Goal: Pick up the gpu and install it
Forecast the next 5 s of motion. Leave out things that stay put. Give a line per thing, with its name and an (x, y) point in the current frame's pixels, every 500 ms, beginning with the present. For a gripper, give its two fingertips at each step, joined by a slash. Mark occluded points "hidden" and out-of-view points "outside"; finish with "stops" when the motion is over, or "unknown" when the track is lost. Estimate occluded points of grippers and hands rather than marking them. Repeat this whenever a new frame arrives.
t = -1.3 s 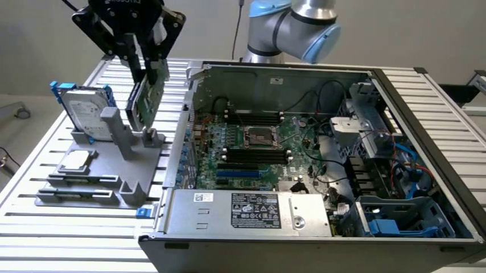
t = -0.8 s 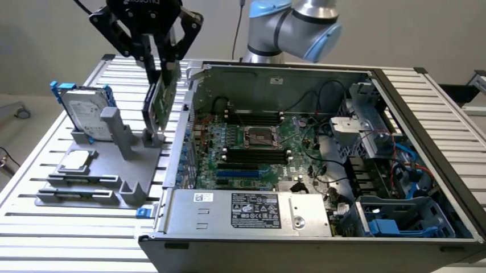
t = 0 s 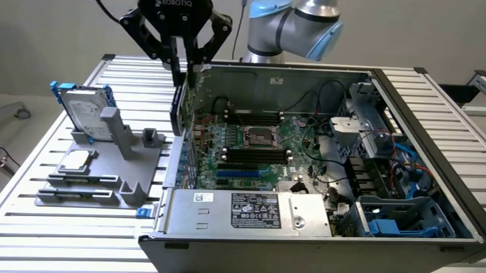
graphics card: (183, 102) (199, 105) (215, 108) (231, 111) (240, 112) (249, 114) (258, 116) (267, 118) stops
gripper: (190, 84)/(179, 84) (206, 86)/(195, 85) (222, 90)/(211, 90) (236, 95)/(226, 94) (251, 99)/(241, 99) (264, 102)/(254, 102) (274, 103)/(264, 102) stops

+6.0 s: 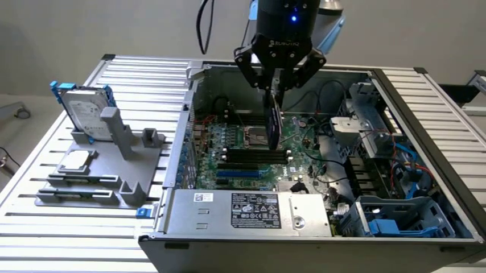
graphics card: (273, 119) (273, 120) (273, 121) (273, 122) (273, 123) (272, 123) (270, 124) (269, 125) stops
gripper: (276, 104)/(267, 104) (275, 106)/(266, 107) (275, 108)/(266, 109) (275, 110)/(266, 112) (274, 112)/(266, 114) (274, 114)/(266, 116) (273, 115)/(266, 119) (272, 117)/(266, 121) (272, 119)/(266, 123) (271, 120)/(266, 125) (270, 122)/(266, 127)

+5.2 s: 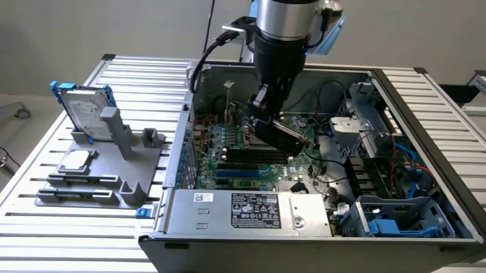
graphics card: (266, 128) (265, 129) (264, 129) (263, 130) (261, 132) (260, 133) (259, 135) (257, 136) (255, 138) (251, 140) (246, 143)
gripper: (270, 122)/(266, 128) (270, 124)/(266, 129) (269, 125)/(267, 130) (268, 125)/(267, 131) (268, 126)/(267, 132) (267, 126)/(267, 132) (266, 127)/(267, 133) (263, 130)/(264, 137) (260, 132)/(260, 138) (255, 133)/(256, 139) (251, 135)/(251, 142)

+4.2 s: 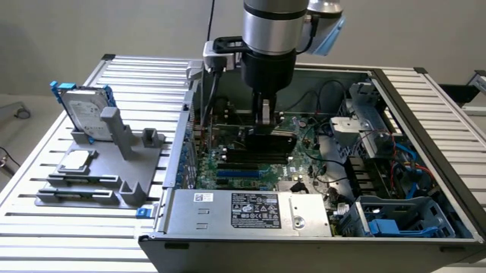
graphics card: (254, 139) (249, 141) (246, 143) (245, 144) (245, 144) (244, 145) (244, 147) (243, 148) stops
gripper: (258, 132)/(259, 138) (253, 134)/(254, 140) (250, 136)/(250, 143) (250, 137)/(250, 144) (250, 137)/(250, 144) (250, 138)/(250, 144) (249, 140)/(249, 146) (248, 141)/(248, 148) (247, 143)/(248, 149) stops

